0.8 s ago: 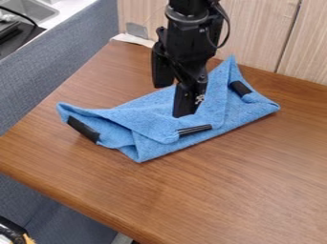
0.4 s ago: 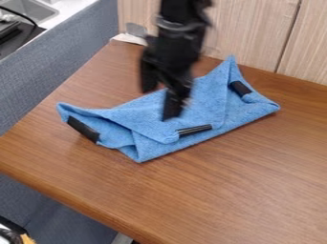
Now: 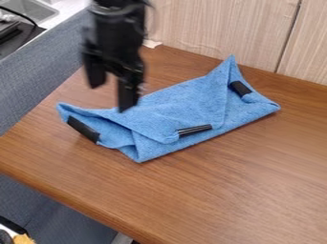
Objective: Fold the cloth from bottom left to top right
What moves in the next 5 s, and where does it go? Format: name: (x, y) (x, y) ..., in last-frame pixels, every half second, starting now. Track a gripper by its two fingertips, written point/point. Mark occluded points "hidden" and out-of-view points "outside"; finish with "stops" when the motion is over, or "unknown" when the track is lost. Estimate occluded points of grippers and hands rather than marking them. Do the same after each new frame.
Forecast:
blue cloth with black tabs: (177, 115) (177, 115) (177, 115) (177, 115) (177, 115) (178, 115) (180, 116) (184, 115) (192, 111) (200, 106) (203, 104)
black robot gripper: (95, 87)/(123, 111) (38, 117)/(75, 131) (34, 123)/(72, 134) (43, 124)/(80, 133) (53, 125)/(88, 133) (64, 127)/(90, 132) (72, 133)/(80, 135) (78, 124)/(86, 125) (122, 100)/(130, 102) (166, 77)/(174, 78) (187, 90)/(194, 92)

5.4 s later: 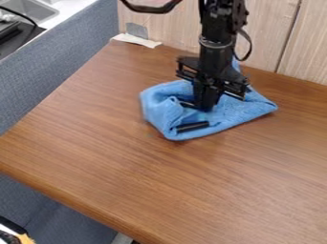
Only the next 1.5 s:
blue cloth with black tabs: (204, 103) (198, 101) (194, 100) (194, 100)
black robot gripper: (199, 108)/(206, 111) (190, 104)/(214, 115) (177, 92)/(211, 109) (156, 69)/(190, 87)

